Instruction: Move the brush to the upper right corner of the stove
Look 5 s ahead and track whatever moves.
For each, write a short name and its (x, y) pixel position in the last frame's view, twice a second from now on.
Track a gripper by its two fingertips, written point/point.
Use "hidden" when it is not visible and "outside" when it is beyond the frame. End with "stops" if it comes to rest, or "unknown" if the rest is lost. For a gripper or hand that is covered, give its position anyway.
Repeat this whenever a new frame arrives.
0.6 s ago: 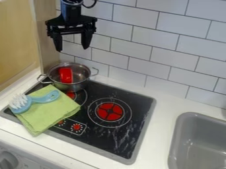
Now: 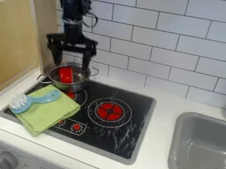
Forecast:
blue brush with white bristles: (31, 101) (31, 101) (31, 101) (31, 101) (31, 101) (31, 101) (31, 101) (31, 102) (47, 89) (81, 76) (109, 79)
black robot gripper: (58, 64)/(85, 70) (52, 69)/(78, 76) (46, 75)/(70, 82) (37, 79)/(58, 90) (27, 85)/(44, 99) (20, 95)/(37, 108) (16, 103)/(32, 116) (19, 104)/(31, 115) (35, 93)/(45, 102) (70, 81)/(78, 90) (97, 84)/(104, 93)

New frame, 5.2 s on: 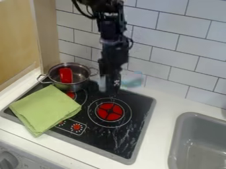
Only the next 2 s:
blue brush with white bristles: (118, 83) (129, 92) (129, 93) (129, 94) (129, 96)
black robot gripper: (107, 87)/(113, 96) (119, 94)/(122, 103) (120, 85)/(123, 95) (121, 76)/(125, 88) (122, 67)/(126, 80)

